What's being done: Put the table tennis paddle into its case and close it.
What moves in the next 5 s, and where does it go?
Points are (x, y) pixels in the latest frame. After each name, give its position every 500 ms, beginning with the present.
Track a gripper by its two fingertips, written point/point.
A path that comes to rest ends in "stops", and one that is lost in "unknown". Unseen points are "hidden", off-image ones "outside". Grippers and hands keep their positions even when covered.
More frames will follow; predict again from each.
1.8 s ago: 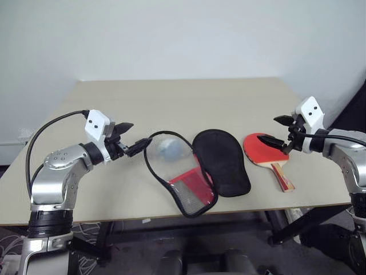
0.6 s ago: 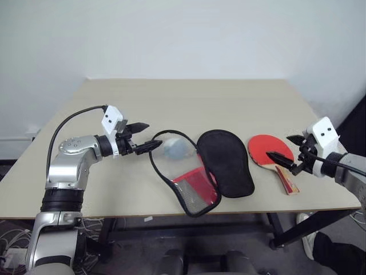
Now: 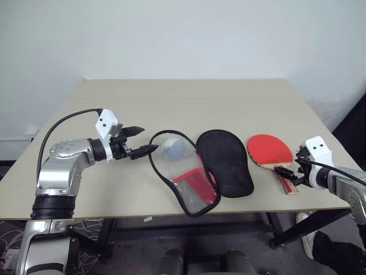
red table tennis paddle: (272, 158) (272, 158) (274, 153) (248, 141) (228, 148) (219, 154) (216, 155) (216, 156) stops
red and black paddle case: (201, 169) (201, 169) (200, 169) (201, 169) (201, 169) (197, 170) (195, 170) (196, 170) (196, 170) (201, 167) (211, 163)
left gripper: (145, 129)/(159, 146) (144, 130)/(159, 146) (144, 131)/(158, 146) (145, 129)/(159, 145) (146, 127)/(160, 144) (146, 127)/(160, 143) (146, 127)/(160, 143) (145, 127)/(160, 143) (131, 129)/(145, 146) (142, 134)/(153, 147) (177, 140)/(182, 147)
right gripper: (295, 158)/(274, 168) (291, 166)/(275, 172) (288, 167)/(276, 170) (262, 158)/(252, 161) (244, 166)/(236, 170) (236, 171)/(228, 175) (233, 172)/(223, 176) (235, 164)/(219, 170) (259, 145)/(240, 154) (273, 134)/(254, 143) (271, 131)/(251, 139)

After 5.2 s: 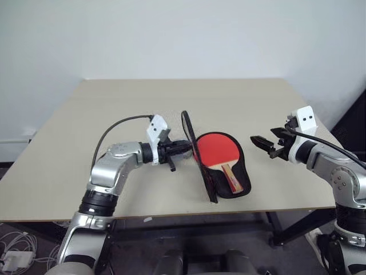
red table tennis paddle: (219, 156) (220, 156) (221, 156) (222, 156) (223, 156) (224, 157) (223, 157) (222, 162) (221, 171) (220, 181) (220, 189)
red and black paddle case: (215, 161) (221, 159) (223, 162) (224, 163) (226, 163) (227, 163) (226, 164) (224, 169) (223, 179) (222, 190) (221, 199)
blue and white plush zipper charm: (173, 148) (174, 148) (174, 148) (175, 148) (176, 148) (178, 148) (177, 148) (176, 148) (178, 150) (180, 152) (181, 153)
left gripper: (190, 143)/(193, 147) (209, 154)/(212, 157) (209, 167)/(211, 170) (216, 180)/(218, 182) (225, 183)/(227, 185) (229, 183)/(230, 185) (224, 185)/(225, 188) (218, 191)/(220, 194) (216, 200)/(216, 202) (214, 208)/(213, 210) (207, 210)/(205, 212)
right gripper: (270, 129)/(250, 137) (272, 122)/(255, 138) (265, 126)/(253, 147) (256, 132)/(245, 154) (251, 134)/(239, 155) (248, 133)/(235, 153) (247, 132)/(235, 152) (246, 131)/(233, 150) (243, 131)/(230, 151) (240, 132)/(228, 152) (238, 132)/(226, 152)

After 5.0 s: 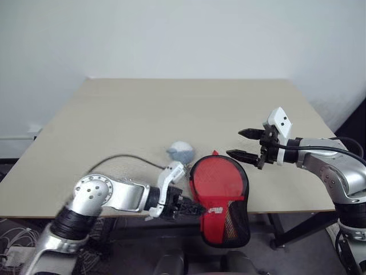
blue and white plush zipper charm: (181, 153) (180, 153) (180, 153) (178, 155) (176, 157) (175, 159) (176, 157) (177, 157) (187, 148) (199, 137) (216, 129)
left gripper: (207, 210)/(205, 212) (212, 202)/(212, 204) (218, 194)/(219, 197) (221, 193)/(223, 196) (222, 194)/(224, 197) (222, 195)/(224, 198) (220, 186)/(221, 189) (218, 182)/(220, 185) stops
right gripper: (238, 132)/(226, 152) (222, 126)/(210, 143) (206, 120)/(194, 135) (192, 128)/(180, 141) (186, 137)/(175, 150) (182, 147)/(172, 160) (181, 148)/(176, 156) (182, 149)/(178, 153) (190, 141)/(186, 145) (201, 133)/(198, 136) (217, 126)/(214, 131)

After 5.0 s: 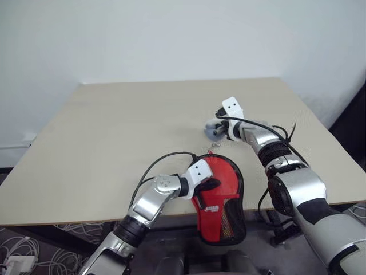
red table tennis paddle: (217, 188) (218, 188) (223, 188) (225, 189) (225, 189) (226, 190) (228, 193) (229, 195) stops
red and black paddle case: (218, 198) (219, 197) (223, 198) (225, 199) (225, 199) (226, 201) (227, 203) (228, 205) stops
blue and white plush zipper charm: (216, 129) (238, 135) (258, 152) (260, 173) (262, 192) (265, 211) (266, 227) (267, 239) (263, 228) (261, 240) (254, 266)
left gripper: (219, 180)/(221, 183) (220, 180)/(222, 183) (222, 181)/(224, 184) (223, 181)/(225, 184) (224, 181)/(225, 184) (224, 181)/(226, 184) (224, 181)/(226, 184) (224, 181)/(226, 184) (227, 183)/(228, 186) stops
right gripper: (217, 126)/(214, 131) (240, 130)/(237, 135) (264, 147)/(261, 151) (267, 166)/(263, 172) (268, 183)/(264, 192) (272, 202)/(269, 212) (274, 219)/(272, 231) (275, 231)/(274, 245) (269, 219)/(268, 231) (269, 234)/(268, 247) (266, 265)/(266, 270)

